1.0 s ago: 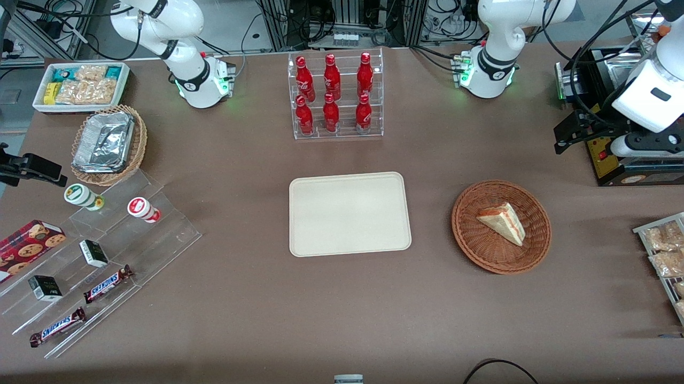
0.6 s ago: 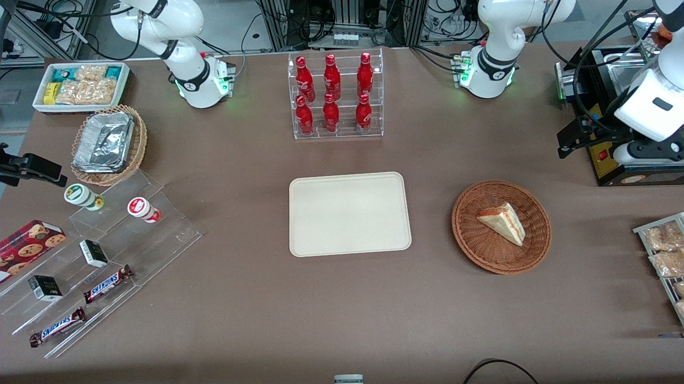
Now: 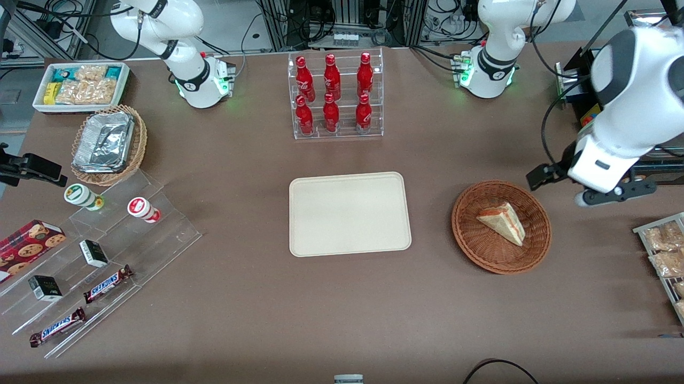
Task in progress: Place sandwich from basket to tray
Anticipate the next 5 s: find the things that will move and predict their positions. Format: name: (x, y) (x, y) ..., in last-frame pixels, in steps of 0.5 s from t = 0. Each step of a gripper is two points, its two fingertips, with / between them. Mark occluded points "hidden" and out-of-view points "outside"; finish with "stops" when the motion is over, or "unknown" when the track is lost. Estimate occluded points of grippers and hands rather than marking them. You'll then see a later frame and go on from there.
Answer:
triangular sandwich: (503, 223) (503, 223) (503, 223) (503, 223) (506, 228) (500, 214) (417, 213) (361, 210) (346, 209) stops
gripper: (532, 188)/(570, 180) (507, 212)/(528, 193) (498, 214)/(515, 194) (496, 227)/(508, 208) (504, 227)/(509, 219) (498, 206)/(503, 201) (396, 192)/(403, 190) (355, 194)/(361, 193) (343, 199)/(348, 199) (336, 199)/(352, 198) (336, 194)/(368, 190)

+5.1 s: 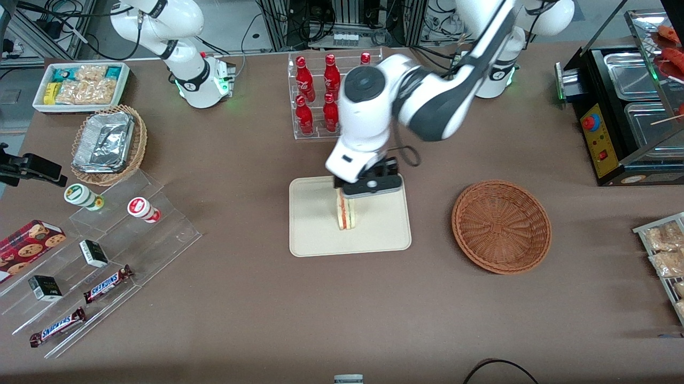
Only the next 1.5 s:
gripper: (350, 193)/(384, 187) (449, 182)/(489, 171) (532, 153)/(576, 148) (582, 146)/(630, 146)

